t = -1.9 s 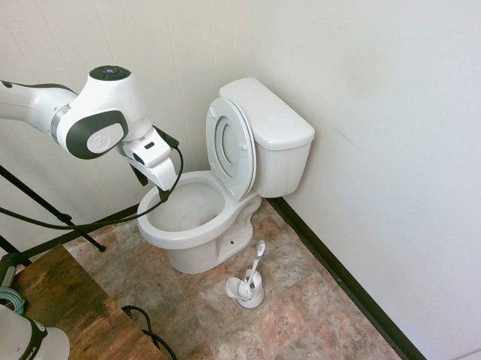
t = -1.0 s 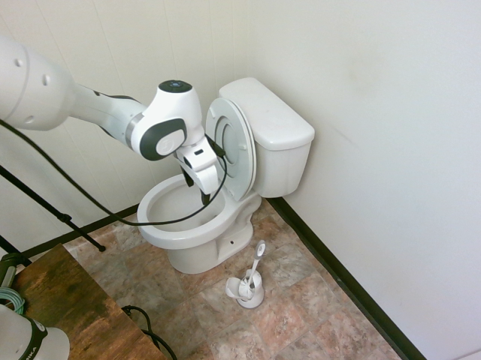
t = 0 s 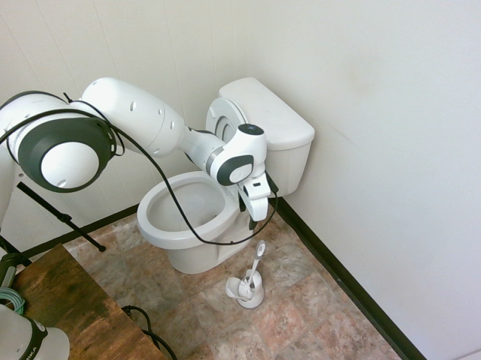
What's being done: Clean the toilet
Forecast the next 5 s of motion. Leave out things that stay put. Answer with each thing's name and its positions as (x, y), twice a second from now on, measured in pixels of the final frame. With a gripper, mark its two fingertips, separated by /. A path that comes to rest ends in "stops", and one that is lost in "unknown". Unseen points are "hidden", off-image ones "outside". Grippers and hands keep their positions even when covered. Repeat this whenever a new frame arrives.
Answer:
white toilet brush: (252, 272) (252, 272) (252, 272) (252, 272) (252, 272) (252, 271) (253, 271) (252, 270) (249, 269) (242, 258) (230, 228)
robot gripper: (251, 229)/(242, 211) (257, 239)/(250, 220) (259, 250)/(255, 232) (260, 258)/(256, 240) (260, 259)/(256, 242) (260, 255)/(258, 247) (261, 254)/(259, 247) (259, 254)/(258, 248) (253, 253)/(251, 248) (244, 240)/(242, 235) (229, 208)/(227, 203)

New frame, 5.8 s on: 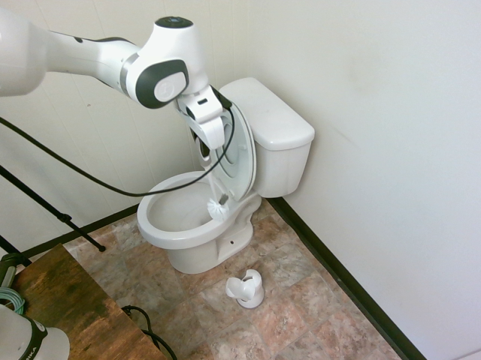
white toilet brush: (210, 181) (201, 178) (191, 174) (194, 178) (197, 182) (192, 182) (184, 187) (175, 194) (180, 205) (197, 203) (200, 194)
robot gripper: (205, 156)/(202, 151) (196, 155)/(193, 150) (186, 153)/(183, 149) (188, 157)/(185, 153) (188, 159)/(186, 156) (182, 159)/(179, 155) (172, 166)/(169, 163) (160, 178)/(157, 174) (164, 191)/(161, 187) (185, 189)/(182, 185) (191, 178)/(188, 174)

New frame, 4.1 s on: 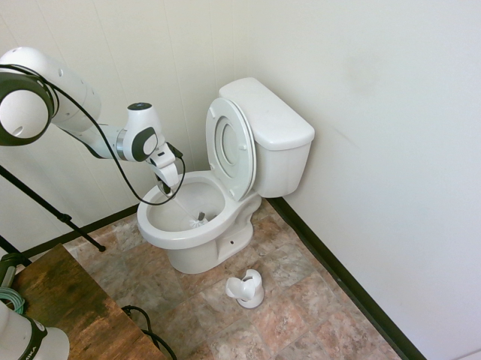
white toilet brush: (183, 206) (202, 201) (199, 191) (190, 180) (182, 169) (198, 174) (223, 203) (233, 221) (232, 239) (231, 258) (233, 268)
robot gripper: (168, 193)/(165, 189) (192, 188)/(189, 184) (190, 174)/(187, 170) (180, 159)/(177, 156) (170, 146)/(167, 143) (185, 150)/(182, 146) (212, 178)/(209, 175) (223, 201)/(221, 197) (224, 221)/(222, 218) (224, 242)/(223, 239) (228, 254)/(227, 250)

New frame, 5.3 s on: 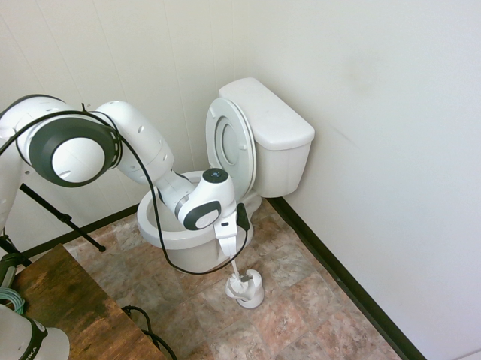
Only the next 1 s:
white toilet brush: (236, 271) (241, 273) (245, 274)
robot gripper: (232, 256)/(231, 253) (238, 259)/(237, 254) (244, 259)/(243, 255)

